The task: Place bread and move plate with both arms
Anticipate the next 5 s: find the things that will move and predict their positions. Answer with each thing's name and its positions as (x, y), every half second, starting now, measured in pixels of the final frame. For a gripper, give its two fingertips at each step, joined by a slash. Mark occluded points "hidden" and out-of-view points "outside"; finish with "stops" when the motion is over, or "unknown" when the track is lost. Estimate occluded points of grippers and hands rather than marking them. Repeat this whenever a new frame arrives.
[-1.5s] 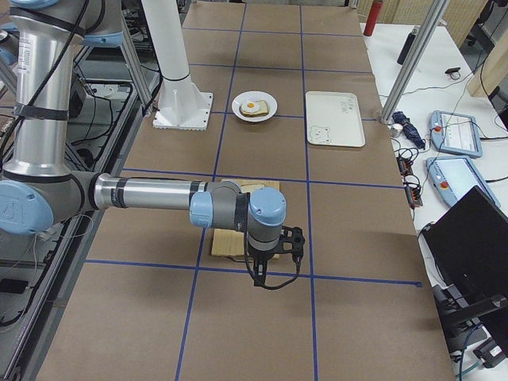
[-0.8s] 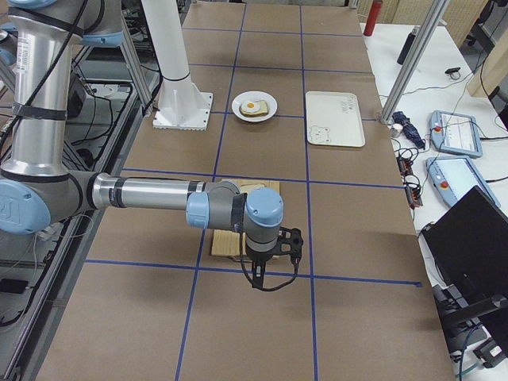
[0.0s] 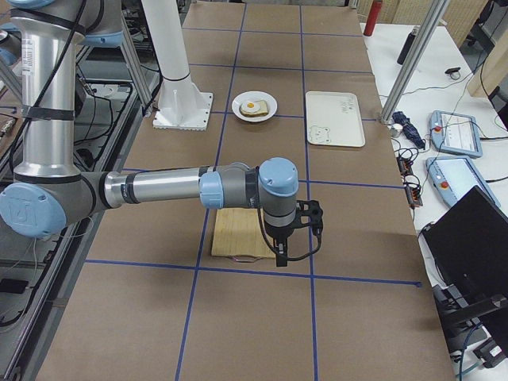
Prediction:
robot's right gripper: (279, 235)/(281, 263) (292, 224)/(297, 252) (291, 204)/(299, 231) (285, 186)/(289, 209) (270, 188)/(270, 212) (256, 192)/(253, 213) (250, 195)/(248, 211) (244, 198)/(243, 211) (240, 197)/(239, 209) stops

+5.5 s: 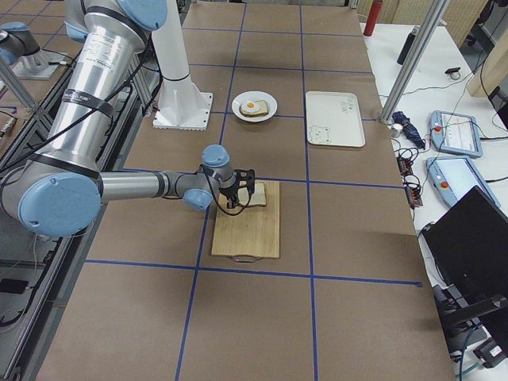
plain bread slice: (250, 194) (250, 193) (250, 192) (254, 188) (267, 172) (284, 149) (277, 126) (270, 103) (262, 101) (256, 103) (255, 104)
robot's right gripper: (238, 203)/(237, 206) (237, 204)/(237, 205) (238, 201)/(238, 202) (239, 191)/(239, 192) (251, 172)/(251, 173) (274, 142)/(274, 142) (277, 111)/(277, 111) (257, 98)/(257, 98) (249, 99)/(249, 99) (248, 105)/(248, 106) (250, 109)/(252, 117)

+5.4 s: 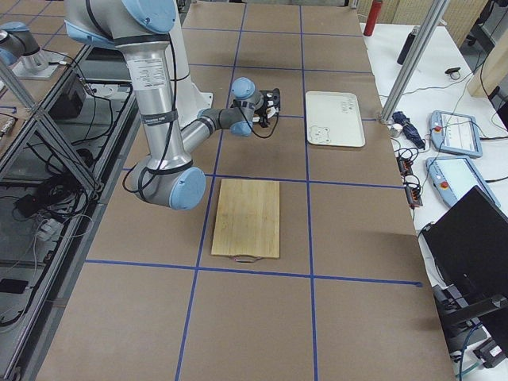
robot's left gripper: outside outside (301, 14)/(296, 16) (293, 32)/(291, 31) (284, 51)/(283, 50) (269, 70)/(267, 69) (255, 83)/(254, 81) (251, 89)/(250, 88) (247, 99)/(247, 98) stops
robot's right gripper: (263, 106)/(265, 123) (295, 126)/(296, 144) (307, 162)/(313, 180) (289, 212)/(295, 236) (258, 248)/(260, 274) stops

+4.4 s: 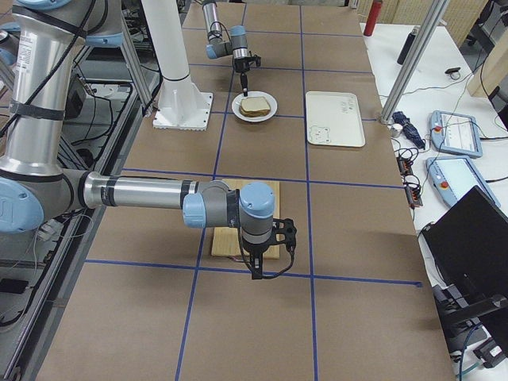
plain bread slice: (255, 104) (253, 104) (251, 104) (249, 104) (273, 101) (299, 97) (320, 100) (339, 109) (341, 113) (339, 114) (337, 115)
round white plate: (254, 106) (254, 106) (255, 105) (255, 105) (277, 101) (300, 97) (320, 98) (336, 107) (339, 111) (337, 113) (336, 114)
toast with fried egg: (254, 108) (254, 108) (254, 107) (254, 107) (276, 103) (300, 100) (320, 102) (337, 110) (340, 114) (339, 116) (337, 117)
robot's left gripper: (246, 100)/(246, 99) (246, 100)/(246, 100) (245, 99)/(245, 98) (246, 94)/(246, 94) (258, 89)/(258, 88) (284, 87)/(285, 86) (310, 95)/(311, 95) (320, 104)/(321, 103) (320, 108)/(321, 107) (315, 111)/(320, 108) (308, 106)/(319, 97)

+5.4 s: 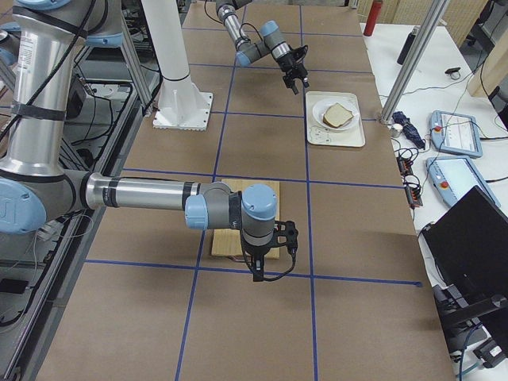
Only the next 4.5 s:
robot's left gripper: (298, 96)/(308, 90) (288, 80)/(289, 84) (296, 59)/(291, 68) (308, 28)/(300, 38) (302, 9)/(297, 19) (290, 3)/(287, 12) outside/(277, 6) outside/(275, 1) stops

